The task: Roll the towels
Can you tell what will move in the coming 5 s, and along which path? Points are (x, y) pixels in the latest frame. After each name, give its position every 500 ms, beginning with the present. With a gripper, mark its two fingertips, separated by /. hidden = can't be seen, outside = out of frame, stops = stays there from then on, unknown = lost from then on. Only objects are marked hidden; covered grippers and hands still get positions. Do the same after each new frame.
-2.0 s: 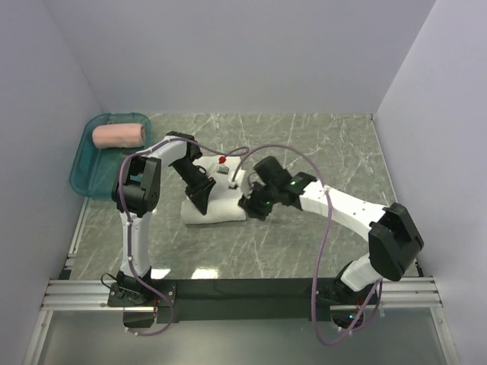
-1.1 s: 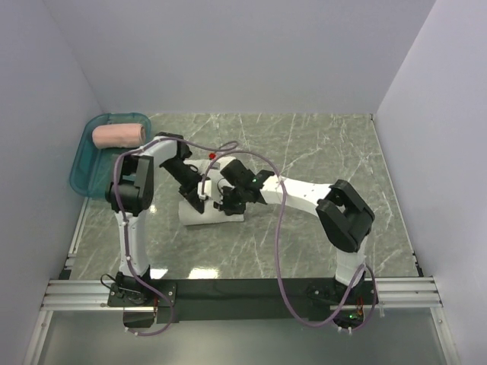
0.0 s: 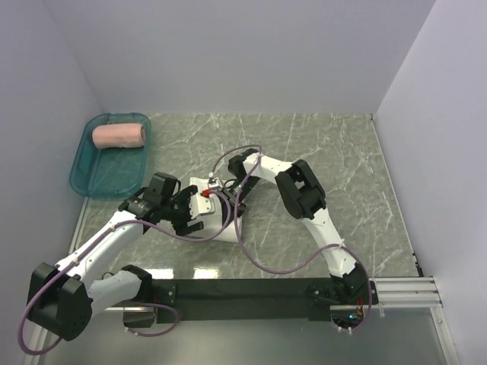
white towel: (214, 211) (215, 211) (217, 212) (221, 205) (218, 211) (215, 213) (210, 213) (211, 218) (212, 224) (223, 210) (221, 209)
robot's left gripper: (194, 205)/(198, 229) (198, 221)/(198, 229) (202, 222)/(202, 229) (206, 221)/(207, 224) (207, 220)/(208, 223) (203, 207)/(207, 212) (178, 176)/(189, 191) (197, 210)/(202, 233) (199, 225)/(200, 234) (213, 211)/(214, 219) (211, 213)/(211, 219)
robot's right gripper: (224, 229)/(226, 230) (226, 226)/(230, 227) (254, 189)/(259, 182) (254, 222)/(259, 205) (235, 234)/(236, 210) (233, 226)/(233, 219) (225, 228)/(225, 223) (223, 234)/(224, 232) (224, 234)/(226, 231) (257, 193)/(264, 188) (290, 174)/(297, 168)

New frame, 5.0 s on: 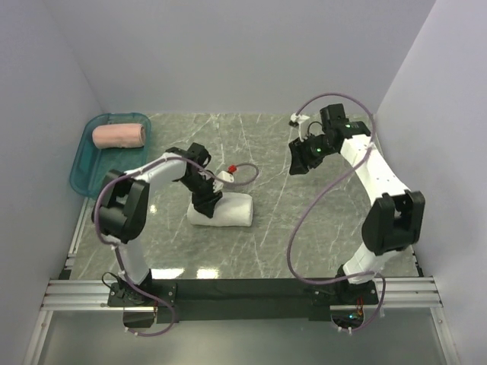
white towel: (221, 209) (217, 212) (211, 221) (206, 230) (204, 225) (203, 222) (204, 224) (204, 224) (205, 224) (208, 226) (164, 187)
robot's left gripper: (211, 213)/(212, 219) (207, 218)/(208, 221) (197, 233)/(200, 234) (195, 233)/(198, 233) (179, 186)/(185, 191) (168, 183)/(177, 204) (196, 212)/(197, 240) (204, 213)/(205, 239) (210, 216)/(210, 236) (209, 220)/(209, 235) (187, 188)/(190, 203)
robot's right gripper: (290, 173)/(298, 167) (273, 201)/(278, 191) (227, 230)/(230, 209) (220, 231)/(220, 229) (219, 226)/(219, 224) (219, 223)/(219, 221) (218, 225)/(219, 225) (220, 226)/(221, 226) (221, 227)/(223, 227) (238, 213)/(244, 213) (257, 196)/(264, 195)

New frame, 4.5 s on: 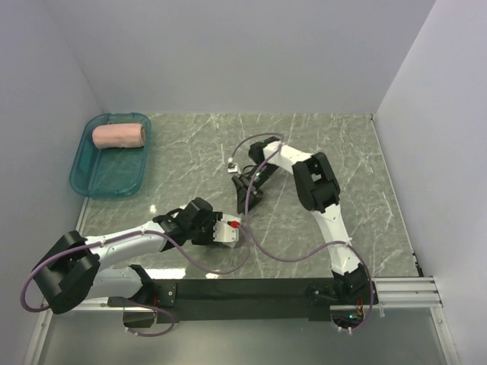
white towel: (208, 226) (161, 184) (121, 151) (111, 152) (113, 156) stops
robot's left gripper: (209, 220)/(209, 235) (187, 188)/(190, 203) (120, 142)/(126, 157) (108, 143)/(111, 157) (114, 151)/(115, 164) (117, 148)/(120, 160) (117, 147)/(121, 162) (115, 146)/(119, 167) (108, 137)/(112, 160) (97, 113)/(111, 138) (160, 130)/(182, 145)
robot's right gripper: (238, 213)/(244, 213) (257, 196)/(264, 195) (257, 200)/(265, 200) (256, 200)/(264, 200) (257, 201)/(264, 201) (256, 201)/(264, 202) (256, 201)/(264, 202) (256, 201)/(264, 202) (256, 202)/(264, 203) (263, 200)/(272, 198) (302, 178)/(318, 173)

